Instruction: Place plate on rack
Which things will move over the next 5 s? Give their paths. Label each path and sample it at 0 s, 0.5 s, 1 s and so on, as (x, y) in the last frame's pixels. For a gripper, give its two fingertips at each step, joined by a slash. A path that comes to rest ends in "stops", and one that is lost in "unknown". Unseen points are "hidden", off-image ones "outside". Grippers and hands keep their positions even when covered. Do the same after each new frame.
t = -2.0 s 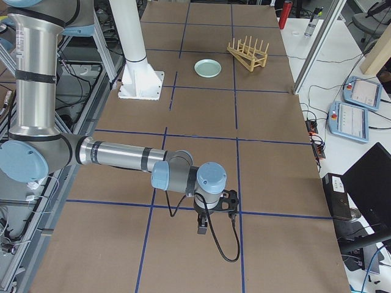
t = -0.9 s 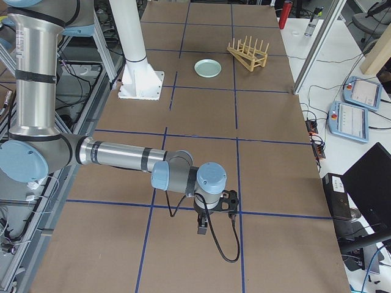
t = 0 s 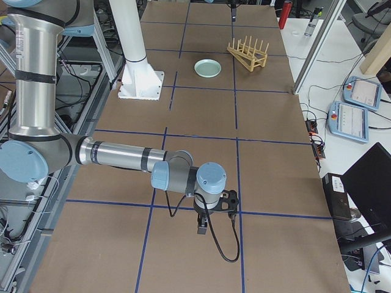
pale green plate: (208, 68) (208, 68) (208, 68) (208, 68) (208, 68) (208, 68) (207, 68) (208, 67) (209, 66) (220, 56) (235, 39)
robot's left gripper: (232, 24)/(233, 29) (222, 44)/(226, 51) (213, 62)/(218, 69) (212, 70)/(219, 78) (213, 73)/(218, 79) (213, 75)/(216, 79) (212, 75)/(215, 79) (214, 77)/(214, 77) (215, 72)/(215, 73) (229, 56)/(229, 56) (248, 28)/(248, 28)

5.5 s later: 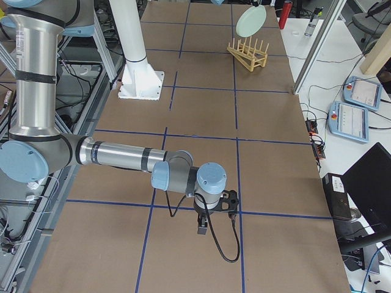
pale green plate: (251, 21) (256, 23) (262, 26) (264, 28) (264, 30) (264, 31) (262, 35) (261, 39) (260, 42) (259, 45) (259, 45)
robot's left gripper: (258, 6)/(258, 6) (267, 7)/(267, 6) (268, 14)/(268, 14) (266, 21)/(266, 21) (266, 23)/(266, 23) (267, 23)/(267, 23) (266, 27)/(266, 27) (264, 33)/(264, 33) (263, 35)/(263, 35) (261, 36)/(264, 33) (250, 36)/(255, 33)

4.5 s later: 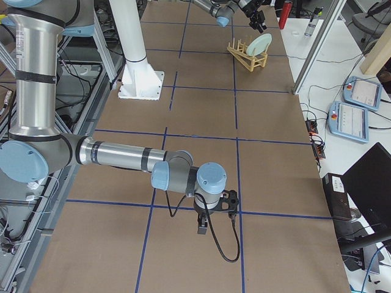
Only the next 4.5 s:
robot's left gripper: (262, 36)/(264, 33) (251, 37)/(257, 33) (241, 28)/(243, 31) (234, 10)/(232, 16) outside/(220, 5) outside/(216, 5) outside/(218, 1) outside stops

